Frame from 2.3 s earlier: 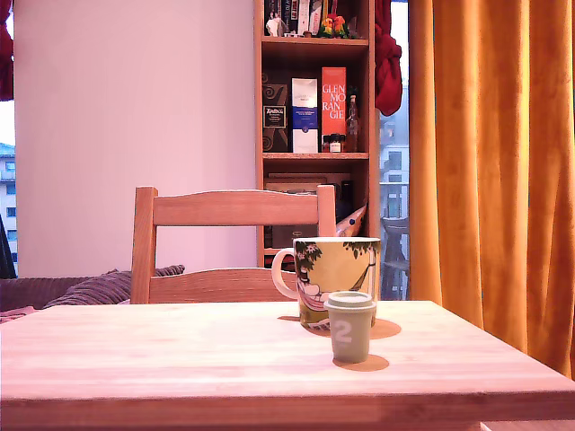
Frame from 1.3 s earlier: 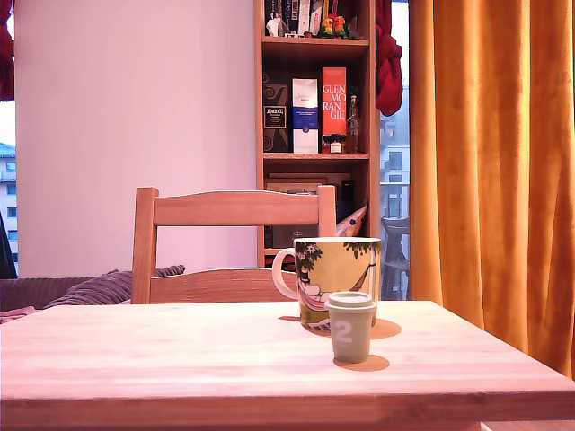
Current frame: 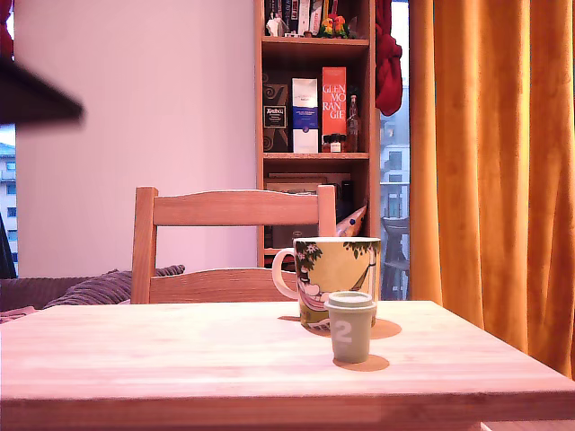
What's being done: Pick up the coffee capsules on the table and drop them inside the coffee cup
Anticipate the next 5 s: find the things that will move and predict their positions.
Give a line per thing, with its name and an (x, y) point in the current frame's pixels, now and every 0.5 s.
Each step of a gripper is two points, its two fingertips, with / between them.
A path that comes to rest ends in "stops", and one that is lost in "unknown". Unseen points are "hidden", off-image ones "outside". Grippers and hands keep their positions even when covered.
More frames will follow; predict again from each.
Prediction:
pale green coffee capsule: (350, 327) (350, 327) (350, 327) (350, 327) (350, 327) (350, 327) (352, 327) (357, 326) (363, 326) stops
gripper: (76, 111)/(76, 111) (139, 196)/(139, 196) (170, 207)/(170, 207) (173, 263)/(196, 259) (230, 292)/(259, 293) (272, 309)/(303, 312) (326, 331)/(361, 339) (346, 310)/(382, 315) (362, 336)/(400, 346) (371, 321)/(410, 328) (375, 322)/(402, 327)

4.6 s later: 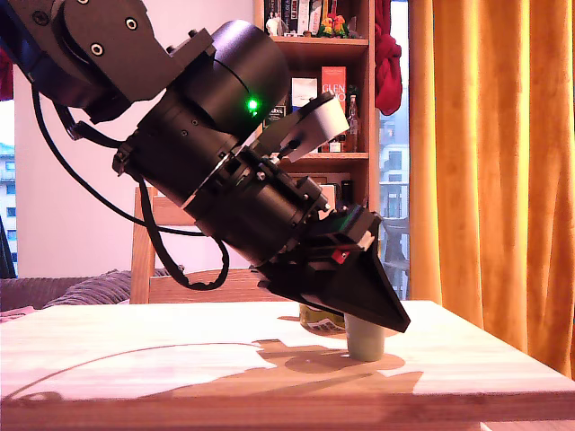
pale green coffee capsule: (365, 326) (366, 326) (371, 314) (373, 265) (367, 208) (339, 169) (335, 185) (331, 202) (328, 215) hidden hidden
gripper: (371, 321)/(410, 328) (375, 322)/(402, 327) (381, 316)/(408, 320) (384, 263)/(410, 260) (377, 205)/(402, 198) (334, 165)/(356, 160) (312, 162)/(333, 157) (327, 189)/(349, 183) (338, 217)/(360, 211) (349, 217)/(372, 210) (348, 220)/(371, 213)

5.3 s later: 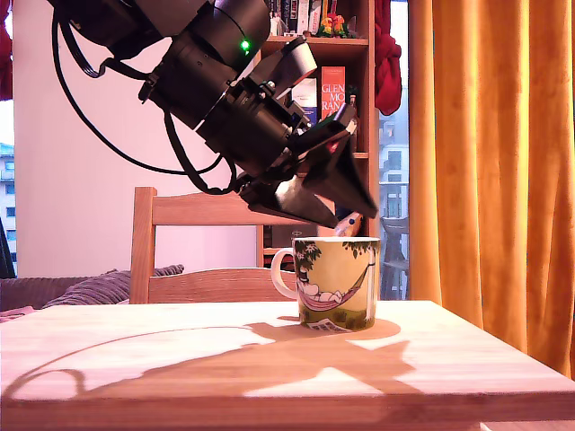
gripper: (341, 225)/(381, 213) (353, 224)/(374, 217) (347, 194)/(347, 194) (284, 120)/(285, 120) (195, 219)/(195, 219) (125, 252)/(125, 252) (168, 223)/(168, 222) (196, 203)/(197, 202) (168, 230)/(198, 216) (157, 238)/(198, 226) (144, 265)/(184, 257)

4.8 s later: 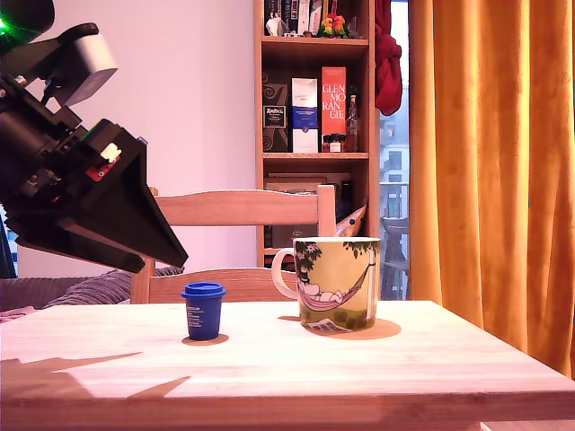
blue coffee capsule: (204, 311) (204, 311) (204, 311) (204, 311) (204, 311) (204, 311) (204, 311) (204, 299) (202, 242) (196, 126) (230, 81)
gripper: (142, 267)/(183, 259) (149, 257)/(189, 249) (178, 264)/(215, 264) (193, 301)/(230, 308) (204, 321)/(241, 330) (207, 321)/(243, 330) (213, 323)/(236, 329) (217, 324)/(231, 327) (218, 276)/(231, 276) (213, 144)/(227, 139) (244, 98)/(258, 91)

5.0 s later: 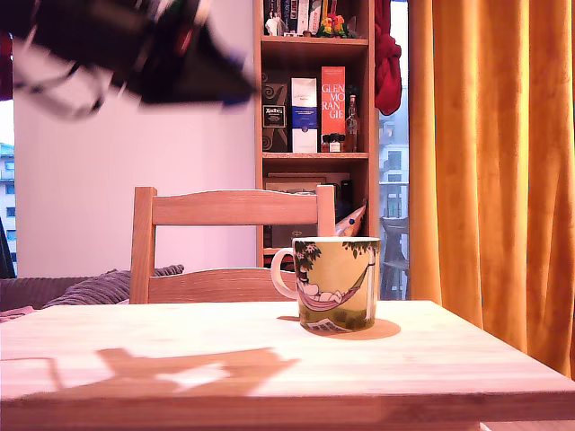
blue coffee capsule: (230, 81) (293, 105) (325, 171) (336, 200) (335, 202) (332, 214) hidden hidden hidden hidden hidden
gripper: (244, 98)/(258, 91) (314, 120)/(329, 113) (350, 192)/(366, 187) (347, 220)/(363, 216) (346, 222)/(362, 218) (341, 231)/(359, 227) (330, 234)/(372, 224) (330, 231)/(372, 221) (330, 147)/(352, 137) (286, 80)/(287, 80) (191, 85)/(191, 85)

